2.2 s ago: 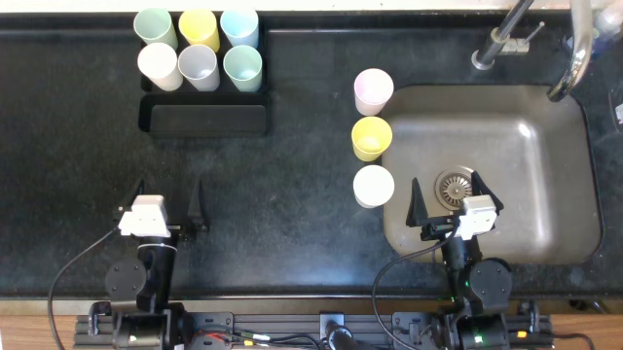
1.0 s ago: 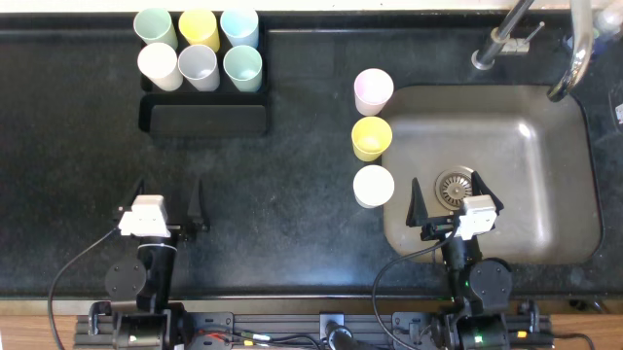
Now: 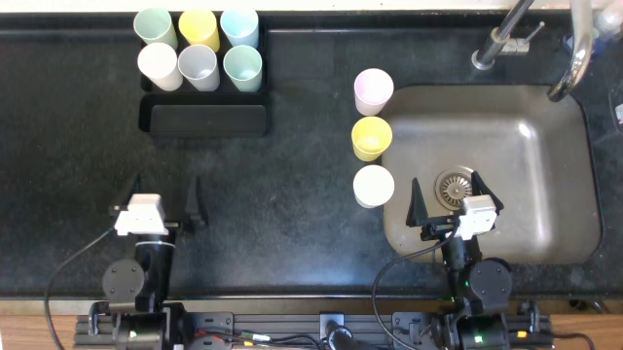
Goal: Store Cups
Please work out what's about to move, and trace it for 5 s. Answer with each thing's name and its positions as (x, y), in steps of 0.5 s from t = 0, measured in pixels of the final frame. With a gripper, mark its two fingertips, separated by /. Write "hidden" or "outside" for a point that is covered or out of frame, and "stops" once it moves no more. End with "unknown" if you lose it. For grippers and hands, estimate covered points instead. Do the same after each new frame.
pink cup: (374, 91) (374, 91) (374, 91) (374, 91) (372, 92) (357, 68) (187, 53) (134, 88) (142, 98) (151, 101) (154, 105)
robot's left gripper: (138, 171)/(192, 172) (188, 55)/(245, 68) (311, 71)/(359, 74) (322, 74)/(364, 70) (333, 86)/(365, 82) (347, 75)/(348, 75) (128, 37)/(129, 37) (105, 97)/(106, 96) (124, 103)/(125, 102) (130, 102)/(131, 102) (132, 108)/(142, 104)

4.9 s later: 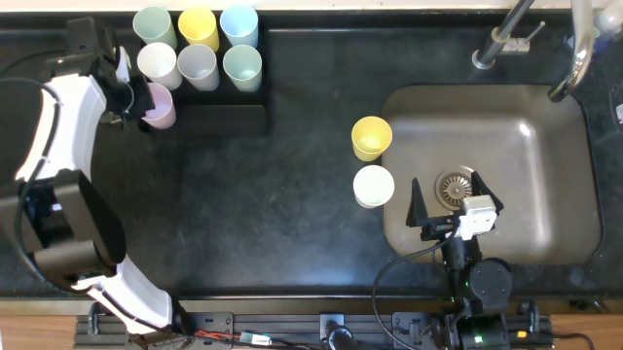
yellow cup: (371, 139) (371, 139) (371, 139) (371, 139) (371, 139) (369, 137) (341, 86) (281, 83) (215, 96) (190, 103) (193, 106)
robot's left gripper: (134, 107)/(139, 105) (113, 107)/(145, 96) (166, 62)/(223, 53) (307, 121)/(351, 122) (326, 130)/(366, 131) (351, 132)/(353, 132) (330, 97)/(331, 97) (166, 65)/(166, 64) (188, 114)/(188, 114) (186, 116)/(186, 116) (192, 122)/(192, 121)

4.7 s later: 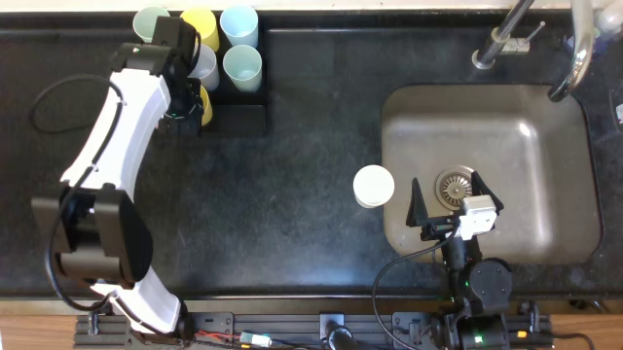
robot's left gripper: (189, 119)/(189, 118) (192, 122)/(192, 121) (193, 128)/(194, 117) (171, 129)/(170, 77) (52, 59)/(105, 33) (118, 156)/(176, 157) (147, 171)/(200, 173) (156, 177)/(207, 180) stops

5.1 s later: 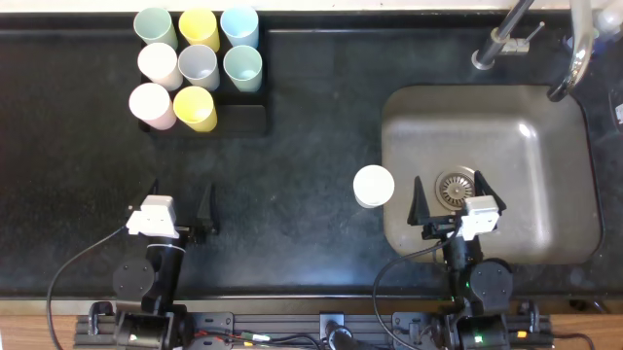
white cup: (374, 187) (374, 187) (374, 187) (374, 187) (374, 183) (356, 150) (278, 83) (246, 101) (244, 106) stops
robot's right gripper: (419, 177)/(474, 171) (431, 130)/(495, 122) (394, 163)/(443, 160) (378, 183)/(423, 178) (385, 186)/(410, 181) (386, 151)/(387, 150) (287, 71)/(288, 71) (264, 105)/(264, 105) (265, 110)/(266, 110) (267, 104)/(267, 104) (267, 105)/(268, 105)

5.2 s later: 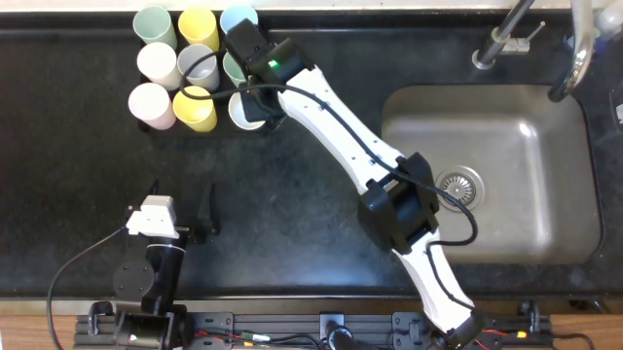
robot's right gripper: (269, 109)/(269, 109) (260, 113)/(278, 110) (251, 57)/(306, 43) (433, 56)/(508, 51) (429, 180)/(490, 175) (425, 175)/(481, 170) (412, 180)/(465, 172) stops

